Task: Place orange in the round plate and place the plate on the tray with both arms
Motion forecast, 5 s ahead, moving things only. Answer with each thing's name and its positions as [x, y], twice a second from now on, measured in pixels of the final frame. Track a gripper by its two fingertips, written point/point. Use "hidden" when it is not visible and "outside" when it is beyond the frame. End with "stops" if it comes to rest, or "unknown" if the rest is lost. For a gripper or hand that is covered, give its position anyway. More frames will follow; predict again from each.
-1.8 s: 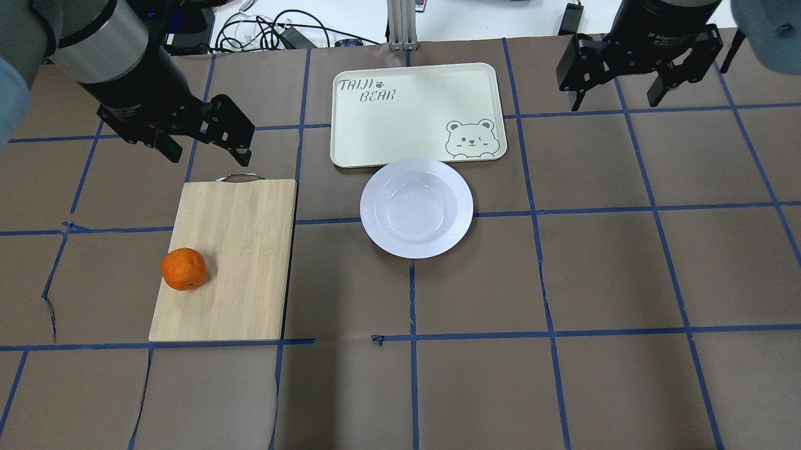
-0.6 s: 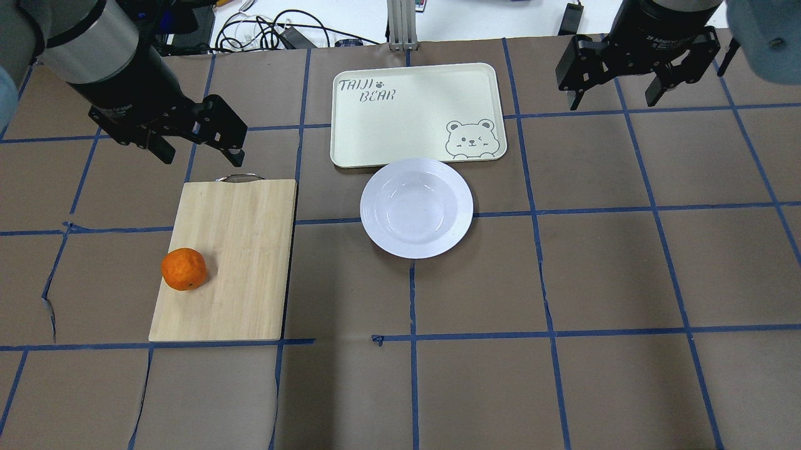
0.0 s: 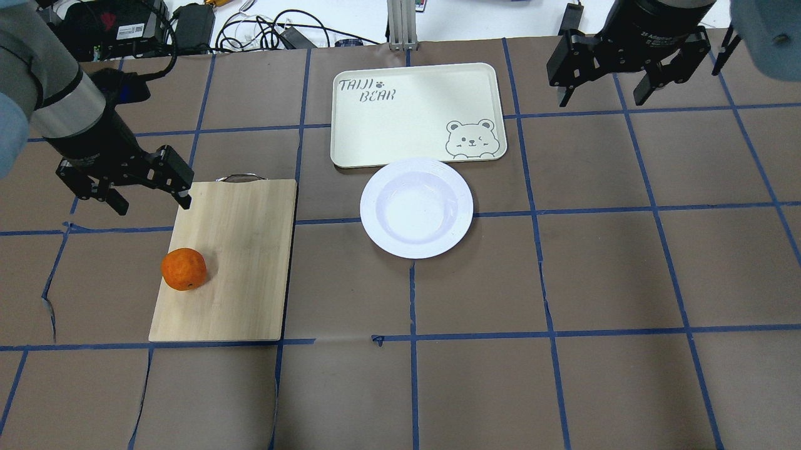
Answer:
orange: [184, 269] [184, 269] [185, 268] [206, 249] [226, 230] [275, 216] [345, 205] [383, 203] [402, 205] [419, 207] [416, 209]
robot's left gripper: [131, 208]/[189, 202] [126, 247]/[179, 243] [152, 264]/[199, 261] [164, 267]/[200, 266] [181, 242]/[217, 235] [278, 217]/[312, 200] [362, 209]/[392, 186] [395, 219]/[424, 198] [389, 215]/[424, 191] [338, 191]/[381, 165] [234, 191]/[291, 175]
robot's right gripper: [563, 102]/[632, 101] [564, 105]/[633, 104] [563, 108]/[631, 107] [564, 107]/[632, 107] [569, 106]/[637, 106] [571, 106]/[639, 106] [572, 106]/[640, 106] [572, 108]/[639, 109] [565, 111]/[630, 114] [536, 118]/[592, 130] [478, 167]/[518, 182]

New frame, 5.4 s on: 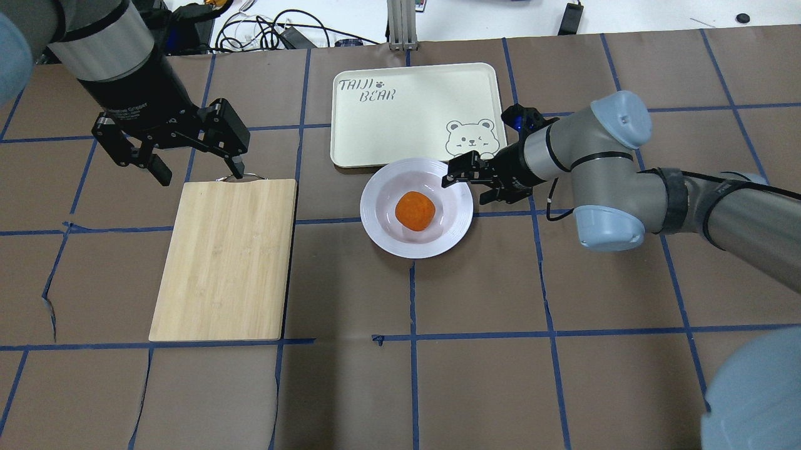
robot's left gripper: [169, 180]/[236, 172] [180, 142]/[247, 136] [186, 143]/[252, 136] [184, 143]/[251, 135] [184, 144]/[251, 136] [185, 144]/[251, 137] [184, 145]/[251, 137] [185, 145]/[251, 138] [186, 145]/[252, 138] [185, 144]/[251, 136] [184, 139]/[250, 132]
robot's right gripper: [442, 184]/[476, 200] [432, 180]/[465, 197] [440, 172]/[473, 188] [444, 195]/[477, 210] [437, 197]/[468, 216] [433, 198]/[462, 218] [434, 199]/[460, 218] [440, 206]/[453, 215] [441, 208]/[452, 215] [444, 207]/[448, 209] [445, 197]/[447, 199]

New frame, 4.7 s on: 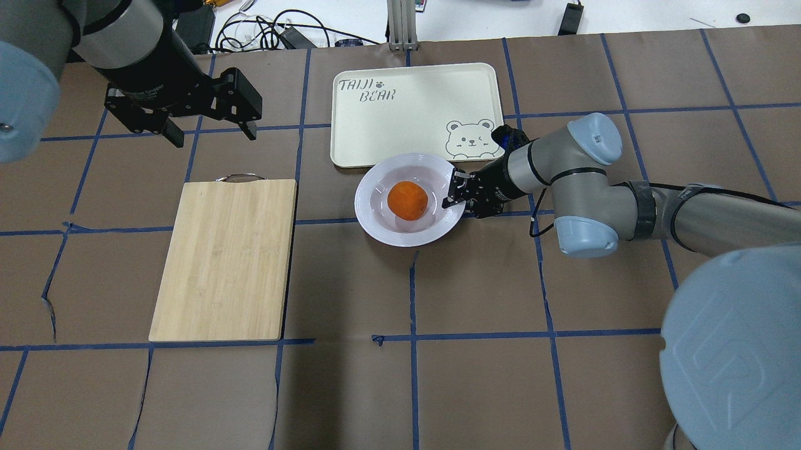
orange: [407, 200] [402, 199] [398, 196] [396, 187] [396, 177] [392, 165] [391, 133] [398, 84] [397, 90] [396, 102] [393, 109]
white round plate: [411, 199] [412, 194] [414, 191] [416, 185] [419, 178] [418, 167] [416, 137] [417, 88] [417, 88] [418, 97] [414, 103]
robot's left gripper: [184, 141]/[250, 133] [185, 139]/[250, 131] [186, 136]/[251, 128] [183, 135]/[248, 127] [177, 140]/[240, 130] [177, 146]/[241, 136] stops
robot's right gripper: [445, 204]/[447, 205] [446, 194]/[448, 196] [446, 193]/[448, 194] [444, 182]/[446, 184] [448, 174]/[450, 176] [449, 166]/[451, 168] [446, 136]/[447, 138] [448, 82]/[450, 84] [446, 84]/[447, 86] [445, 94]/[447, 96] [448, 98]/[453, 104]

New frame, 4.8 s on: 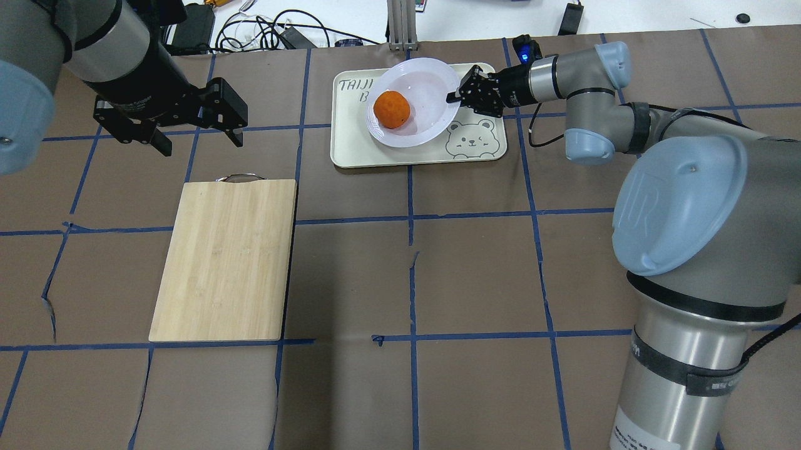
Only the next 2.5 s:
orange: [392, 110] [396, 105] [406, 101] stops
robot's right gripper: [448, 97]/[450, 100] [453, 91]/[464, 105] [481, 78]/[512, 98] [519, 85]/[566, 92] [542, 93]/[606, 86] [541, 102]/[611, 100]

